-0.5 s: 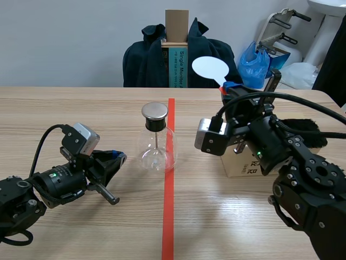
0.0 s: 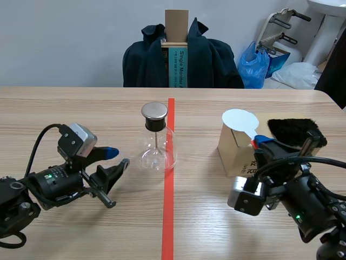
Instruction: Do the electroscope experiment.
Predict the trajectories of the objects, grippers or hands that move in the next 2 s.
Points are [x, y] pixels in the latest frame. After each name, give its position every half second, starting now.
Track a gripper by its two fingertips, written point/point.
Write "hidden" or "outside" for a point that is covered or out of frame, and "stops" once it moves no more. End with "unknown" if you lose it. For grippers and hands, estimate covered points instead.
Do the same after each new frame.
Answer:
white round paddle with red handle: [243, 125] [254, 130] [256, 133] stops
robot's left gripper: [117, 153]/[126, 160] [66, 139]/[95, 182] [46, 163]/[68, 231] [46, 162]/[68, 229] [46, 161]/[69, 228]
robot's right gripper: [258, 138]/[258, 138] [269, 142]/[269, 142] [264, 158]/[283, 126] [291, 153]/[332, 117] [272, 57]/[329, 12]

